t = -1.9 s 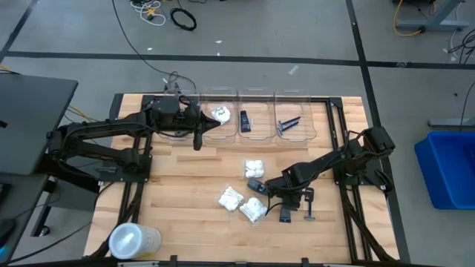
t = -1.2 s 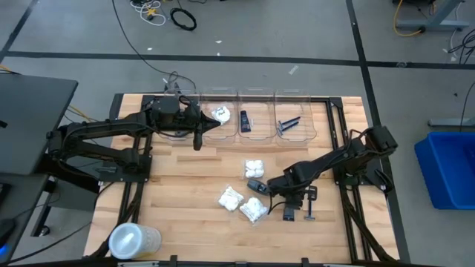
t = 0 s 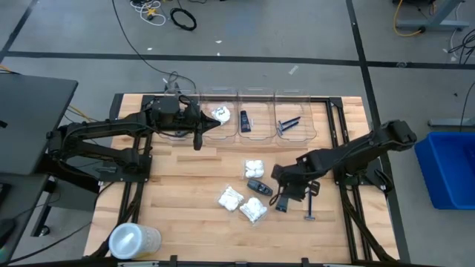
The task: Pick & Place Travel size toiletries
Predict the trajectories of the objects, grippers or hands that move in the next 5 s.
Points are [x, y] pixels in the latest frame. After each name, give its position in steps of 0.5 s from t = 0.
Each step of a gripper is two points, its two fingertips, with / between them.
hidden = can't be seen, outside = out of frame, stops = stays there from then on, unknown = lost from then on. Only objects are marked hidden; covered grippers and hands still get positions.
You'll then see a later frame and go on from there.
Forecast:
dark blue tube: [284, 201] [275, 186] [263, 167] [251, 149] [247, 125] [254, 104] [255, 101] [254, 107] [254, 110] [256, 109] [260, 115]
robot's right gripper: [291, 188]/[285, 185] [284, 178]/[279, 174] [263, 169]/[261, 162] [255, 153]/[255, 146] [257, 128]/[259, 122] [265, 108]/[268, 102] [266, 107]/[268, 101] [263, 117]/[265, 111] [265, 117]/[267, 111] [266, 116]/[268, 109] [265, 118]/[269, 107]

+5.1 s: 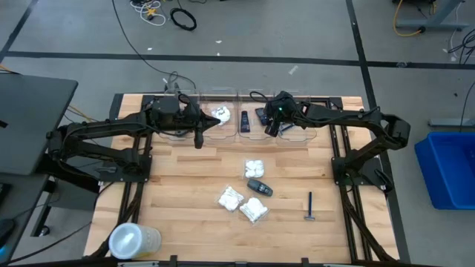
robot's right gripper: [265, 118]/[269, 107] [264, 116]/[266, 109] [260, 124]/[261, 119] [254, 149]/[254, 146] [255, 169]/[254, 167] [259, 177]/[259, 177] [282, 180]/[282, 180] [301, 191]/[301, 191] [312, 197]/[312, 197] [319, 195]/[318, 195] [316, 196]/[314, 195]

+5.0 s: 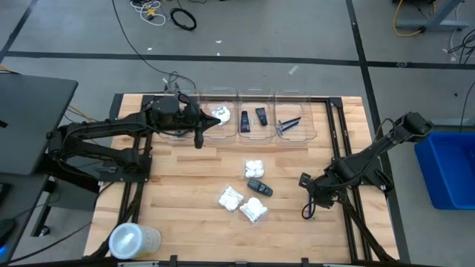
blue disposable razor: [310, 207] [310, 207] [310, 207] [310, 207] [310, 207] [310, 207] [310, 207] [310, 208] [309, 207] [305, 199] [301, 192]
robot's right gripper: [316, 196]/[314, 195] [318, 201]/[310, 198] [315, 207]/[306, 204] [315, 208]/[309, 206] [315, 208]/[310, 207] [314, 208]/[311, 207] [314, 208]/[311, 207] [313, 208]/[311, 208] [313, 209]/[310, 209] [315, 203]/[313, 202] [303, 190]/[301, 190]

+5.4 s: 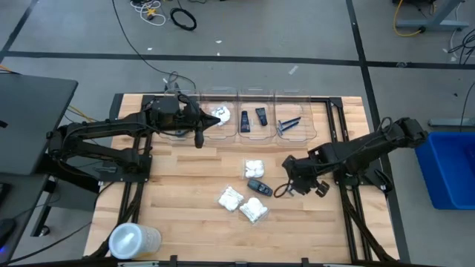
blue disposable razor: [298, 185] [287, 182] [284, 170] [288, 154] [292, 138] [298, 119] [302, 108] [302, 115] [300, 119] [298, 119] [296, 120]
robot's right gripper: [298, 184]/[296, 183] [288, 181]/[287, 179] [281, 179]/[280, 177] [282, 166]/[282, 164] [289, 140]/[289, 138] [296, 117]/[297, 116] [302, 108]/[303, 106] [303, 114]/[304, 113] [302, 122]/[303, 120] [297, 113]/[298, 112] [295, 120]/[296, 119]

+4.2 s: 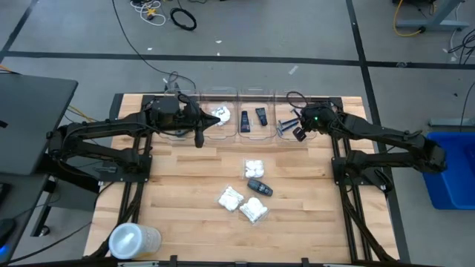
blue disposable razor: [300, 118] [297, 119] [295, 120] [295, 120] [298, 128] [298, 133] stops
robot's right gripper: [300, 118]/[301, 117] [296, 115]/[297, 114] [294, 120]/[296, 119] [294, 121]/[297, 118] [291, 122]/[299, 116] [284, 115]/[290, 109] [274, 131]/[279, 124] [269, 150]/[272, 140] [267, 166]/[268, 154] [263, 169]/[263, 154] [255, 175]/[256, 158]

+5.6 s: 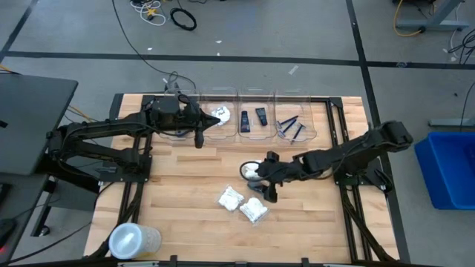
dark roll-on deodorant: [260, 188] [260, 188] [260, 188] [260, 188] [258, 187] [256, 186] [252, 182] [249, 164] [248, 143] [245, 133] [245, 132]
robot's left gripper: [220, 120]/[220, 121] [220, 120]/[220, 121] [219, 121]/[220, 122] [219, 121]/[219, 122] [219, 121]/[219, 122] [219, 121]/[219, 122] [219, 121]/[219, 122] [219, 122]/[220, 122] [222, 125]/[222, 126] [223, 129]/[222, 130] [224, 124]/[222, 134]
robot's right gripper: [254, 187]/[256, 171] [254, 192]/[257, 178] [256, 194]/[258, 181] [256, 193]/[258, 182] [257, 193]/[258, 183] [251, 193]/[253, 182] [249, 191]/[251, 181] [244, 168]/[247, 158] [242, 142]/[246, 132] [241, 136]/[245, 126] [241, 137]/[245, 126]

